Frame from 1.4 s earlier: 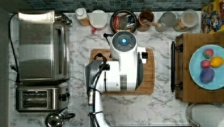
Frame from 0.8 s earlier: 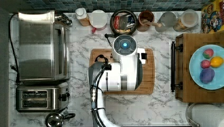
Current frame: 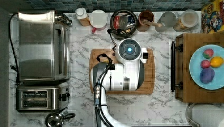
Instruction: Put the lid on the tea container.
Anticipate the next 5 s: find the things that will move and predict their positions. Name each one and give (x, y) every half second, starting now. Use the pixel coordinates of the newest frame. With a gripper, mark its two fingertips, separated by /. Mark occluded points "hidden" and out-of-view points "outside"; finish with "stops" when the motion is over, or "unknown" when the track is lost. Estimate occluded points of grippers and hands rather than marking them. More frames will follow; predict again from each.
round wooden lid: hidden hidden hidden (128, 28) (127, 18) (127, 15) hidden hidden hidden hidden hidden
gripper: (126, 62)/(121, 56) (127, 58)/(122, 52) (127, 48)/(121, 42) (131, 33)/(125, 26) (132, 22)/(126, 15) (131, 23)/(125, 17) (128, 25)/(122, 20) (126, 24)/(120, 19) (128, 25)/(122, 20) stops

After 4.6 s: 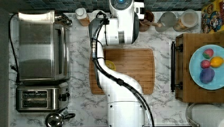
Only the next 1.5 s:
gripper: (127, 24)/(122, 19) (129, 26)/(121, 19) (130, 27)/(119, 16) (129, 27)/(118, 15)

